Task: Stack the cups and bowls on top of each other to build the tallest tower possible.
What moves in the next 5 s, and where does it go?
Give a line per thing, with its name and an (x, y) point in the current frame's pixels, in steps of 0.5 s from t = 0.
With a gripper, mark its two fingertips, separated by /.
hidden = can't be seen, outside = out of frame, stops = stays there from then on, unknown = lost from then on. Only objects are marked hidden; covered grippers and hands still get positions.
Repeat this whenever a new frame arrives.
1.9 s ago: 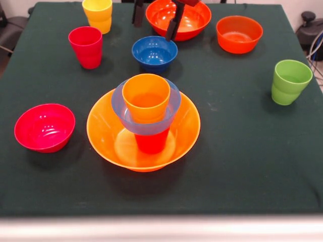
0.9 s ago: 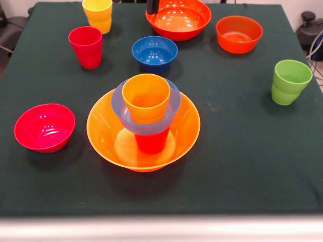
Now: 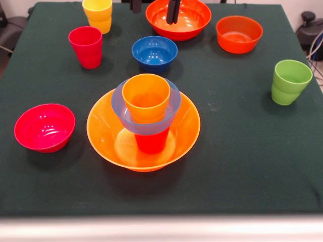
gripper: (168, 23)/(142, 15) (172, 32)/(146, 24) (188, 36)/(162, 28) (200, 46)/(175, 39) (198, 63)/(174, 57) (196, 69)/(173, 64) (191, 72)/(169, 66) (188, 72)/(166, 66) (189, 65)/(168, 59) (189, 61)/(168, 55) (189, 61)/(169, 55)

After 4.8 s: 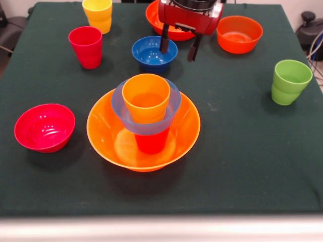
gripper: (189, 61)/(169, 55) (189, 60)/(169, 54) (186, 60)/(167, 54) (182, 62)/(162, 56) (174, 66)/(155, 60) (174, 62)/(157, 56) (176, 57)/(159, 51) (176, 62)/(159, 57) (176, 63)/(159, 58) (178, 63)/(162, 58) (178, 64)/(162, 59)

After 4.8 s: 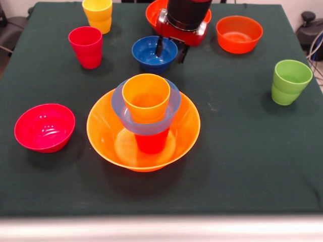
dark blue bowl: (154, 54) (154, 54) (151, 54) (146, 53) (145, 52) (148, 41) (148, 21) (146, 14) (144, 10) (143, 10) (141, 12)
gripper: (179, 64)/(163, 58) (177, 64)/(161, 59) (175, 66)/(162, 62) (164, 63)/(164, 63) (164, 62)/(164, 62) (168, 52)/(168, 52) (169, 31)/(169, 31) (169, 25)/(169, 25) (168, 21)/(168, 21) (168, 20)/(168, 20) (168, 24)/(168, 24)

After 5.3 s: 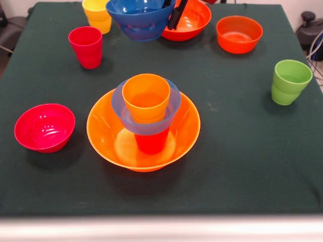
dark blue bowl: (141, 14) (141, 33) (142, 40) (144, 41) (144, 35) (142, 38) (141, 46) (142, 48) (143, 49) (144, 53) (145, 60)
gripper: (168, 27)/(168, 27) (168, 44)/(168, 44) (168, 56)/(168, 56) (169, 58)/(169, 58) (170, 50)/(170, 50) (169, 54)/(169, 54) (169, 64)/(169, 64) (169, 65)/(169, 65) (171, 65)/(171, 65) (173, 70)/(173, 70) (174, 77)/(174, 77)

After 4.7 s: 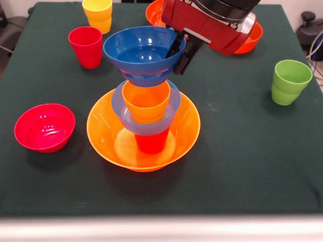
dark blue bowl: (144, 55) (145, 63) (143, 66) (142, 67) (142, 67) (143, 69) (143, 71) (143, 72) (143, 76) (145, 98) hidden
light orange cup: (146, 98) (146, 98) (146, 98) (146, 98) (146, 98) (146, 98) (146, 98) (146, 98) (146, 100) (148, 116) (133, 143)
translucent blue bowl: (146, 106) (146, 106) (146, 106) (146, 106) (146, 106) (146, 106) (146, 106) (146, 106) (146, 107) (146, 115) (138, 130)
red-orange cup: (150, 134) (150, 134) (150, 134) (150, 134) (150, 134) (150, 134) (150, 134) (150, 134) (150, 134) (149, 136) (144, 133)
gripper: (173, 73)/(173, 73) (174, 80)/(174, 80) (170, 85)/(170, 85) (170, 85)/(170, 85) (171, 85)/(171, 85) (171, 85)/(171, 85) (171, 88)/(171, 88) (171, 89)/(171, 89) (171, 89)/(171, 89) (184, 95)/(159, 83) (184, 95)/(159, 83)

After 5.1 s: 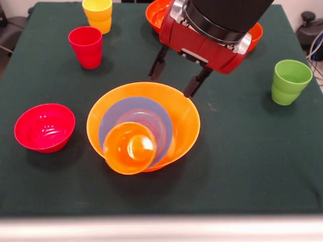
light orange cup: (130, 148) (112, 144) (113, 145) (122, 148) (121, 147) (117, 146) (112, 139) (95, 113) (100, 120) (115, 128) (124, 130)
translucent blue bowl: (135, 133) (126, 130) (126, 131) (132, 133) (131, 133) (129, 132) (125, 128) (114, 117) (119, 120) (129, 124) (135, 125)
gripper: (184, 95)/(159, 83) (184, 95)/(159, 83) (183, 95)/(157, 82) (177, 94)/(152, 81) (161, 94)/(136, 81) (124, 103)/(100, 91) (126, 100)/(104, 89) (128, 101)/(106, 90) (128, 104)/(107, 93) (129, 104)/(108, 93) (134, 105)/(113, 95)

